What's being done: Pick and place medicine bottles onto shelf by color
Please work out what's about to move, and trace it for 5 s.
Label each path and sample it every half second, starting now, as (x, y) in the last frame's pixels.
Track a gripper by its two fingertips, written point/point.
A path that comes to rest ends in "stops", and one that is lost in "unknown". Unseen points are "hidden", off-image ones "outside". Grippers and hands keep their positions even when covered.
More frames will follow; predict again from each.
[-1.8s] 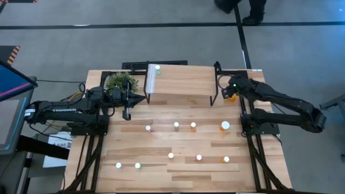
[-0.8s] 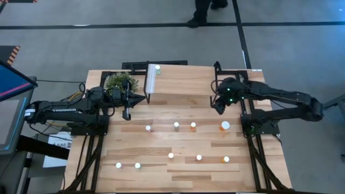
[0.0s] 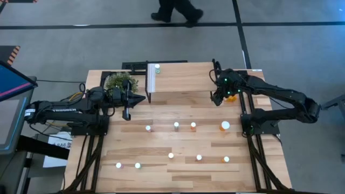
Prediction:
large orange medicine bottle: (232, 96) hidden hidden hidden hidden (230, 95) (229, 95) hidden hidden hidden (225, 65)
robot's right gripper: (210, 99)/(215, 94) (221, 112)/(225, 105) (228, 105)/(231, 97) (229, 99)/(231, 92) (229, 101)/(232, 94) (228, 101)/(231, 94) (229, 101)/(231, 95) (231, 101)/(234, 96) (232, 94)/(235, 90) (231, 87)/(235, 82) (223, 64)/(228, 60)

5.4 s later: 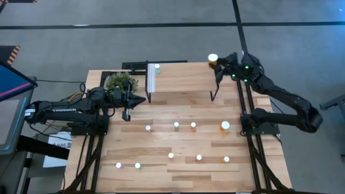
large orange medicine bottle: (212, 60) (203, 60) (200, 62) (202, 64) (200, 66) (201, 65) (201, 66) (199, 66) (199, 68) stops
robot's right gripper: (208, 64)/(211, 59) (196, 64)/(199, 60) (200, 65)/(203, 61) (198, 67)/(202, 63) (197, 68)/(201, 64) (198, 67)/(202, 63) (197, 68)/(202, 64) (196, 70)/(200, 65) (195, 72)/(199, 67) stops

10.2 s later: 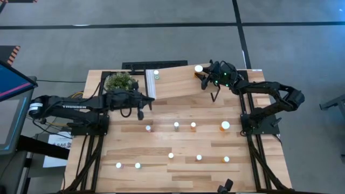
small green medicine bottle: (156, 75) (156, 75) (156, 73) (156, 70) stops
robot's left gripper: (155, 99)/(155, 99) (151, 104)/(151, 104) (149, 97)/(149, 97) (146, 93)/(146, 93) stops

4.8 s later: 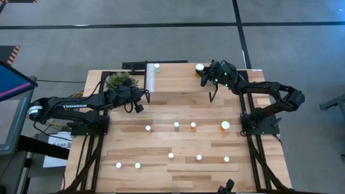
robot's right gripper: (196, 72)/(198, 70) (192, 77)/(196, 71) (191, 78)/(195, 72) (191, 78)/(195, 71) (191, 75)/(195, 69) (194, 69)/(198, 65) (197, 64)/(200, 64) (197, 63)/(200, 63) (198, 62)/(201, 62) stops

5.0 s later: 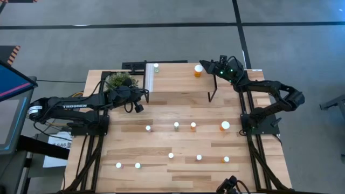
robot's left gripper: (146, 92)/(146, 92) (146, 92)/(146, 92) (146, 92)/(146, 92) (146, 92)/(146, 92) (146, 92)/(146, 92) (146, 92)/(146, 92) (146, 92)/(146, 92) (146, 92)/(146, 92) (147, 94)/(147, 94) (151, 98)/(151, 98) (153, 103)/(153, 103)
robot's right gripper: (200, 60)/(202, 60) (200, 60)/(202, 60) (201, 61)/(202, 61) (203, 60)/(204, 60) (207, 60)/(207, 60) (211, 72)/(211, 71) (210, 88)/(211, 87) (209, 99)/(210, 97) (208, 103)/(209, 101) (208, 100)/(209, 98) (204, 103)/(206, 101)

